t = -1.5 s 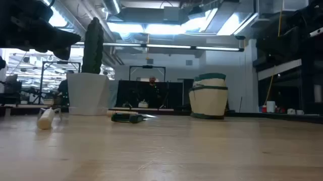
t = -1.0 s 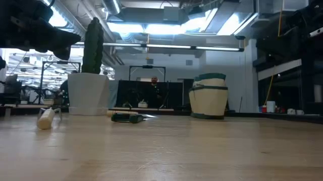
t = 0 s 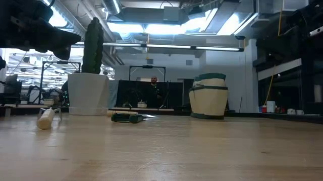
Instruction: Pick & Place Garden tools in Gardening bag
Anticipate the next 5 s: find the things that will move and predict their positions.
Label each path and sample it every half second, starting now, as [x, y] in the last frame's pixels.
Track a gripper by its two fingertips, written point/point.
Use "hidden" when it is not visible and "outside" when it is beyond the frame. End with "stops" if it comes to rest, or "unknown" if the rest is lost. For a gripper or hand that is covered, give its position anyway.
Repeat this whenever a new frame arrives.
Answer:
robot's right gripper: [257, 43]/[257, 44] [258, 13]/[258, 13] [240, 18]/[240, 18] [211, 30]/[211, 30] [183, 47]/[183, 47] [162, 57]/[162, 57] [161, 74]/[161, 73] [157, 69]/[157, 68] [148, 68]/[150, 66] [139, 79]/[141, 77] [131, 100]/[133, 98]

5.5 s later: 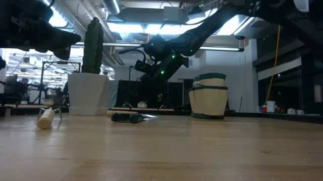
robot's right gripper: [133, 104]/[135, 103] [134, 108]/[137, 106] [140, 112]/[141, 110] [151, 113]/[151, 112] [155, 113]/[155, 112] [151, 107]/[151, 105] [154, 107]/[154, 107] [156, 109]/[156, 109] [158, 114]/[158, 114] [172, 118]/[172, 118] [151, 112]/[150, 111]

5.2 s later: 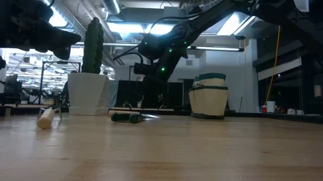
robot's left gripper: [79, 39]/[79, 38] [79, 39]/[79, 38] [79, 38]/[79, 38] [79, 39]/[79, 38] [79, 39]/[79, 38] [79, 39]/[79, 38] [79, 39]/[79, 38] [79, 38]/[79, 37] [80, 27]/[80, 26] [96, 37]/[94, 33] [125, 64]/[126, 63]
robot's right gripper: [142, 107]/[142, 107] [140, 103]/[140, 103] [147, 107]/[147, 107] [152, 110]/[152, 110] [153, 112]/[153, 112] [154, 112]/[154, 112] [153, 96]/[153, 96] [164, 95]/[164, 95] [187, 66]/[187, 67] [199, 58]/[198, 58] [200, 60]/[200, 60]

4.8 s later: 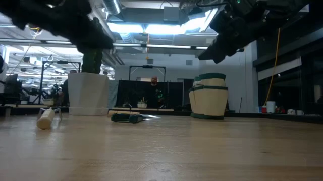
metal trowel with wooden handle: [134, 115] [134, 115] [134, 115] [134, 115] [133, 115] [138, 106] [150, 84] [169, 59] [185, 38] [191, 31] [194, 32]
beige gardening bag with green trim: [208, 97] [208, 97] [208, 97] [208, 97] [208, 97] [208, 97] [208, 97] [208, 97] [208, 97] [206, 96] [197, 96]
robot's left gripper: [115, 48]/[115, 44] [134, 83]/[137, 84] [141, 102]/[142, 105] [137, 113]/[137, 116] [134, 117]/[134, 118] [135, 115]/[135, 115] [151, 85]/[152, 86] [175, 57]/[176, 57] [188, 32]/[189, 32] [192, 30]/[194, 30] [195, 30]/[197, 30]
robot's right gripper: [199, 59]/[199, 59] [200, 61]/[200, 61] [204, 66]/[204, 66] [206, 68]/[206, 68] [207, 69]/[207, 69] [208, 70]/[208, 70] [232, 68]/[232, 69] [246, 78]/[246, 78] [243, 85]/[243, 85] [232, 99]/[233, 99] [215, 103]/[215, 103]

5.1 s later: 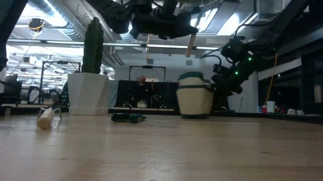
metal trowel with wooden handle: [195, 32] [196, 35] [195, 34] [182, 26] [180, 28] [178, 36] [178, 39] [181, 41] [183, 48] [189, 53] [197, 59]
beige gardening bag with green trim: [195, 96] [180, 96] [178, 96] stops
robot's left gripper: [195, 31]/[196, 30] [197, 33]/[199, 33] [191, 29]/[193, 28] [182, 18]/[183, 17] [184, 30]/[185, 29] [178, 34]/[180, 34] [179, 37]/[181, 37] [180, 39]/[182, 40] [179, 40]/[183, 42] [176, 32]/[179, 30] [173, 36]/[177, 34]
robot's right gripper: [211, 101]/[211, 101] [197, 93]/[197, 93] [201, 79]/[201, 80] [194, 42]/[193, 44] [189, 19]/[188, 24] [186, 20]/[187, 25] [186, 17]/[187, 22] [186, 25]/[187, 27] [188, 33]/[188, 34] [201, 35]/[201, 35] [207, 44]/[207, 44]

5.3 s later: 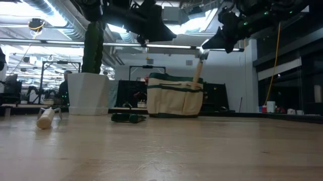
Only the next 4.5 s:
metal trowel with wooden handle: [201, 63] [197, 63] [196, 71] [192, 85] stops
robot's left gripper: [172, 39]/[176, 37] [172, 39]/[176, 37] [172, 39]/[176, 37] [172, 39]/[176, 37] [173, 39]/[176, 37] [173, 39]/[176, 37] [162, 58]/[162, 57] [145, 72]/[146, 67] [142, 72]/[144, 67] [132, 78]/[136, 73]
robot's right gripper: [202, 48]/[202, 48] [199, 48]/[199, 48] [196, 57]/[196, 57] [191, 69]/[191, 69] [189, 68]/[189, 69] [189, 68]/[191, 70] [190, 69]/[191, 71] [189, 68]/[191, 70] [193, 53]/[195, 56] [197, 50]/[198, 53]

